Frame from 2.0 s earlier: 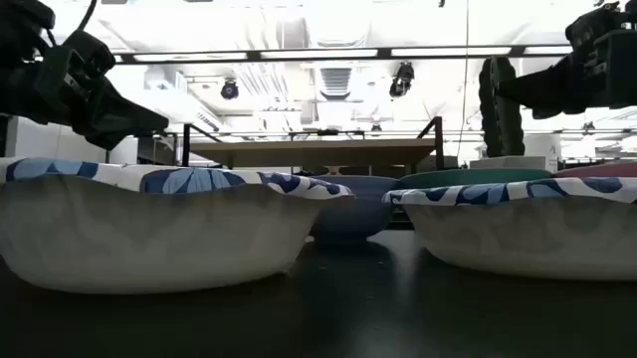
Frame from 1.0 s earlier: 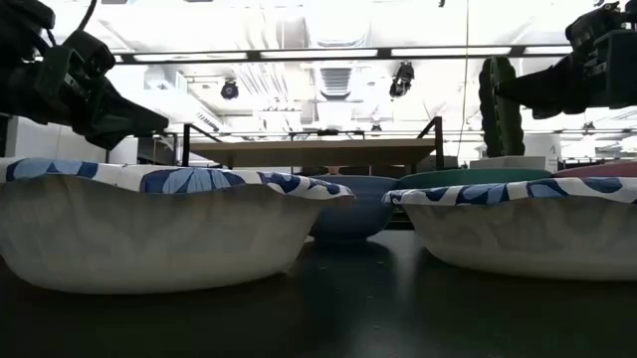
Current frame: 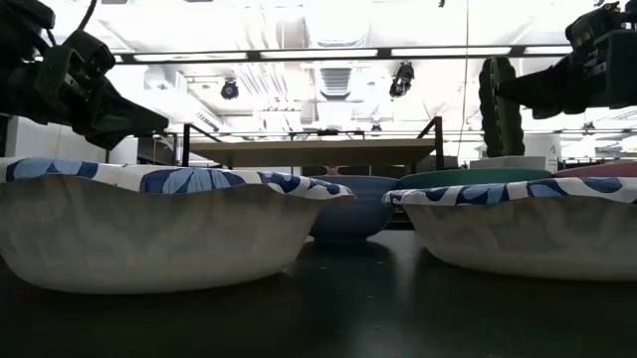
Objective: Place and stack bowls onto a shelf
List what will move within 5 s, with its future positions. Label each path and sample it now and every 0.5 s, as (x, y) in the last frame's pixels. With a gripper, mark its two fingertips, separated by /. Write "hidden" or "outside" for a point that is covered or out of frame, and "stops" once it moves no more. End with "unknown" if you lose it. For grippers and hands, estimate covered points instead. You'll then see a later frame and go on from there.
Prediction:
red plastic bowl: hidden hidden hidden hidden hidden hidden hidden hidden hidden (40, 207) (93, 128)
left gripper: (168, 122)/(165, 126) (168, 122)/(165, 126) (169, 119)/(166, 123) (168, 41)/(167, 45) (180, 47)/(178, 50) (186, 44)/(186, 46) (90, 104)/(97, 100) (67, 146)/(78, 144) (60, 184)/(71, 182) (58, 188)/(66, 186) (104, 106)/(109, 102)
right gripper: (495, 87)/(496, 92) (495, 87)/(496, 92) (495, 87)/(496, 92) (495, 64)/(496, 69) (482, 53)/(483, 59) (474, 16)/(474, 23) (479, 1)/(479, 7) (478, 4)/(478, 12) stops

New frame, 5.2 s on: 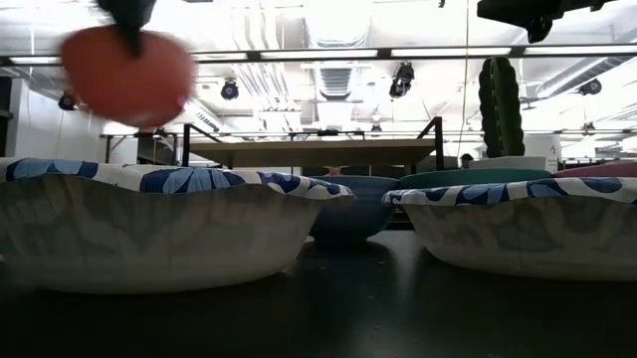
red plastic bowl: (128, 76) (257, 60) (261, 109) (257, 126) stops
left gripper: (135, 57)/(138, 51) (253, 51)/(255, 46) (260, 112)/(262, 108) (258, 123)/(260, 119) (266, 98)/(268, 93) (274, 72)/(277, 67) (262, 49)/(265, 43) (221, 31)/(225, 21) (204, 65)/(208, 57) (183, 69)/(184, 57) (167, 60)/(164, 41)
right gripper: (477, 6)/(477, 15) (477, 7)/(477, 16) (478, 8)/(477, 17) (477, 9)/(476, 19) (477, 11)/(476, 21) (476, 12)/(475, 23) (473, 9)/(472, 20) (465, 0)/(464, 12) (402, 6)/(402, 15) (353, 13)/(356, 25) (315, 18)/(319, 31)

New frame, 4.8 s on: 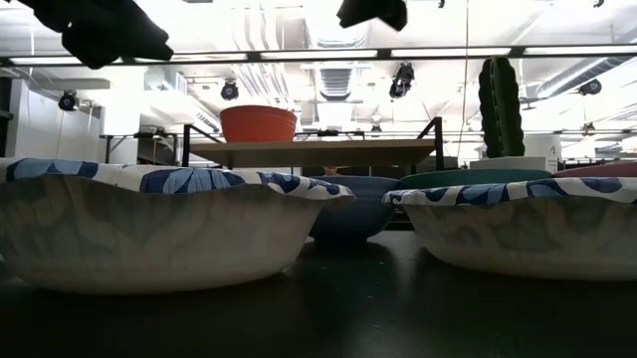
blue-patterned paper bowl: (159, 225) (159, 225) (159, 225) (159, 225) (161, 225) (167, 220) (211, 124) (297, 39) (351, 105) (352, 128) (353, 128)
left gripper: (170, 58)/(168, 38) (162, 63)/(158, 45) (157, 60)/(152, 43) (157, 53)/(152, 37) (157, 53)/(152, 37) (157, 53)/(152, 37) (158, 50)/(153, 34) (163, 42)/(159, 24) (168, 36)/(165, 16) outside outside
right gripper: (337, 14)/(341, 26) (281, 25)/(287, 39) (244, 70)/(252, 87) (236, 149)/(247, 164) (241, 183)/(251, 197) (245, 188)/(252, 194) (246, 151)/(251, 157) outside (379, 91)/(385, 94) (375, 119)/(380, 121) (366, 110)/(377, 114)

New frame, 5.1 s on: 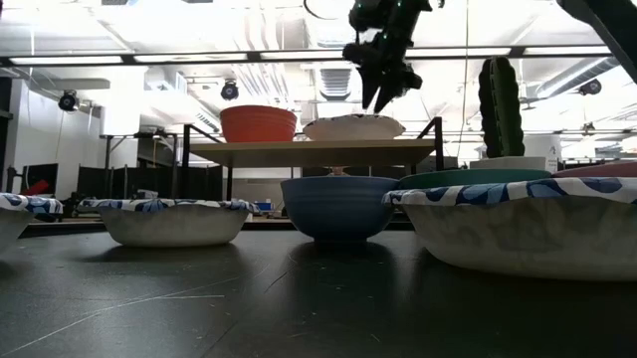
blue-patterned paper bowl: (171, 222) (171, 222) (171, 222) (171, 222) (171, 222) (171, 222) (173, 207) (177, 181) (212, 150) (274, 116) (335, 83)
left gripper: outside outside outside (215, 10)/(214, 0) (211, 81)/(216, 65) (185, 172)/(193, 163) (176, 188)/(184, 179) (179, 147)/(185, 139) (213, 115)/(217, 107) (274, 90)/(277, 83) (334, 64)/(337, 59)
right gripper: (364, 108)/(376, 112) outside outside outside (445, 3)/(445, 29) outside outside outside outside outside outside

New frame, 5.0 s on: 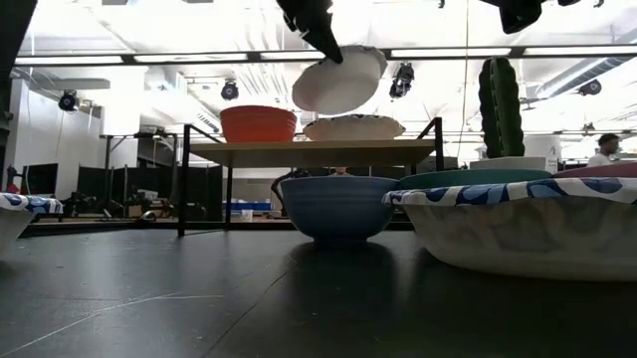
blue-patterned paper bowl: (339, 81) (347, 87) (357, 108) (356, 114) (355, 119) (354, 124) stops
left gripper: (338, 63)/(341, 58) (348, 64)/(351, 59) (357, 94)/(360, 89) (358, 99)/(361, 94) (359, 104)/(362, 99) (359, 109)/(363, 104) (368, 87)/(372, 84) (341, 68)/(348, 62) (317, 97)/(323, 92) (333, 162)/(340, 156) (332, 192)/(338, 186)

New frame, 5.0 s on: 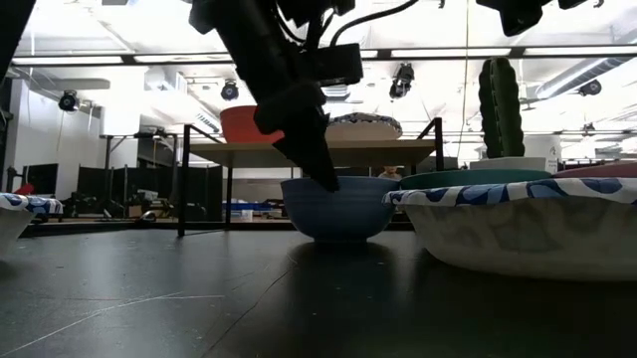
blue plastic bowl: (340, 208) (325, 196) (307, 119) (288, 22) (264, 73) (260, 101) (261, 109) (261, 109) (261, 109) (261, 112) (261, 115)
left gripper: (332, 192)/(338, 186) (324, 186)/(329, 180) (298, 96)/(302, 91) (281, 6)/(285, 1) (266, 61)/(269, 56) (264, 92)/(267, 87) (263, 101)/(267, 95) (270, 36)/(274, 32) (264, 76)/(268, 71) (268, 94)/(272, 90) (269, 97)/(272, 93)

